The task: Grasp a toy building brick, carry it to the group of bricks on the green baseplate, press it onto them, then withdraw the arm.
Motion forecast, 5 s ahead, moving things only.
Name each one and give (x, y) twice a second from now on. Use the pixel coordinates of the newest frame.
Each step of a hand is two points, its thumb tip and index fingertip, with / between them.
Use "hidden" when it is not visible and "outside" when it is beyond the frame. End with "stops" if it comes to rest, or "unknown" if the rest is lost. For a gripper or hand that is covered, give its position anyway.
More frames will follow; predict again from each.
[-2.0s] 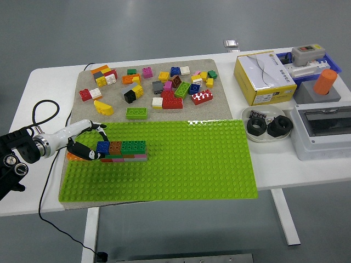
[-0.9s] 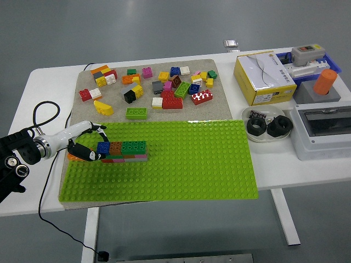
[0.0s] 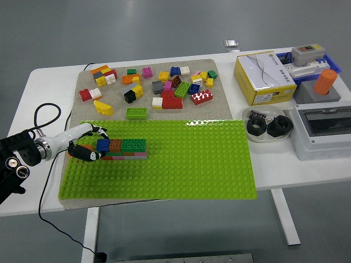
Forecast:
white and black robot hand: (105, 154)/(109, 139) (104, 155)/(108, 139) (103, 161)/(108, 140) (99, 160)/(107, 133) (96, 157)/(102, 130) (101, 159)/(102, 135) (103, 163)/(101, 141) (105, 166)/(102, 146) (107, 165)/(103, 147) (107, 163)/(103, 147) (106, 159)/(103, 141)

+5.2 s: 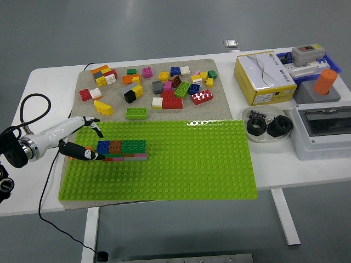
white and black robot hand: (105, 157)/(103, 138) (81, 151)/(82, 129) (77, 152)/(81, 129) (86, 125)/(86, 110) (71, 102)/(68, 88) (68, 99)/(65, 86) (66, 103)/(65, 91) (65, 120)/(66, 109) (64, 136)/(66, 121) (60, 143)/(64, 124) (61, 152)/(67, 134)

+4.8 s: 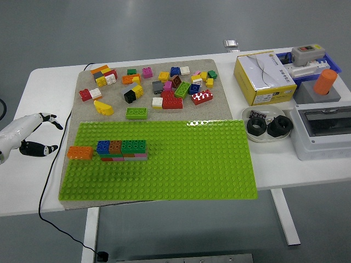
small red brick: (86, 95) (86, 95) (86, 95) (86, 95) (86, 95) (75, 83) (63, 63) (65, 65) (64, 70) stops
white and black robot hand: (58, 147)/(63, 129) (67, 158)/(73, 139) (75, 160)/(82, 140) (78, 162)/(84, 142) (80, 159)/(84, 145) (81, 158)/(85, 147) (80, 159)/(85, 147) (80, 160)/(85, 147) (80, 160)/(84, 147) (75, 155)/(79, 143) (72, 150)/(76, 141)
human hand on the left: outside outside outside (20, 52)/(24, 58) (65, 77)/(67, 86) (73, 77)/(72, 87) (66, 58)/(59, 66) (68, 60)/(60, 69) (69, 66)/(60, 74) stops
human hand on the right: outside outside outside (33, 4)/(36, 8) (86, 2)/(89, 4) (136, 11)/(138, 14) (168, 26)/(168, 29) (165, 30)/(165, 33) (159, 30)/(160, 33) stops

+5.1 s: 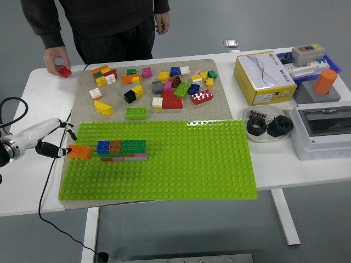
orange rectangular brick: (79, 152) (78, 152) (78, 152) (79, 152) (77, 150) (72, 145) (69, 140) (79, 133) (99, 128) (114, 133) (119, 142)
small red brick: (65, 72) (65, 72) (65, 72) (65, 72) (65, 72) (65, 73) (66, 74) (66, 75) hidden (80, 153) (80, 153)
white and black robot hand: (72, 150)/(76, 140) (72, 162)/(81, 139) (76, 162)/(83, 139) (80, 158)/(84, 146) (78, 157)/(83, 144) (73, 152)/(76, 138) (70, 146)/(73, 131) (79, 139)/(83, 124) (98, 135)/(104, 120) (113, 141)/(118, 125) (118, 149)/(123, 134)
human hand on the left: (70, 68)/(60, 76) (70, 68)/(60, 76) (70, 68)/(60, 76) (71, 68)/(61, 76) (70, 68)/(61, 76) (70, 69)/(60, 76) (70, 71)/(61, 78) (63, 87)/(53, 94) (63, 124)/(56, 133) (65, 116)/(64, 127) (35, 51)/(31, 57)
human hand on the right: (160, 31)/(160, 34) (159, 32)/(160, 35) (159, 32)/(160, 35) (160, 32)/(160, 35) (160, 32)/(160, 35) (159, 32)/(160, 35) (158, 32)/(159, 35) (156, 30)/(157, 33) (149, 23)/(149, 26) (143, 23)/(144, 26) (142, 34)/(143, 37)

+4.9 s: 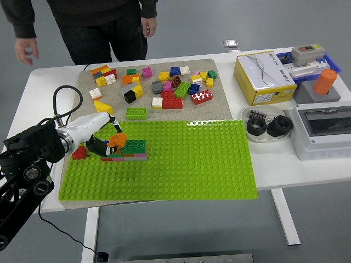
orange rectangular brick: (117, 141) (125, 142) (129, 142) (130, 140) (131, 139) (130, 137) (131, 139) stops
white and black robot hand: (117, 149)/(121, 133) (125, 149)/(130, 135) (129, 149)/(134, 136) (131, 147)/(135, 134) (132, 145)/(136, 132) (131, 144)/(135, 131) (132, 146)/(137, 133) (134, 147)/(138, 135) stops
human hand on the left: (37, 58)/(32, 65) (26, 22)/(27, 26) (17, 53)/(14, 59) outside outside outside outside outside outside outside outside
human hand on the right: (145, 34)/(146, 37) (127, 35)/(131, 37) outside outside outside outside outside outside outside outside outside

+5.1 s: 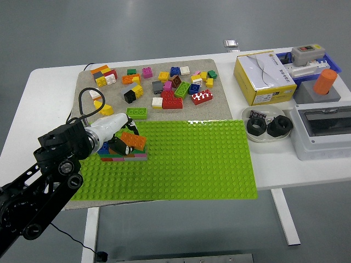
robot's left hand: (140, 146) (140, 147) (140, 148) (140, 150) (141, 151) (140, 150) (142, 151) (142, 151) (141, 151) (140, 151) (138, 152)

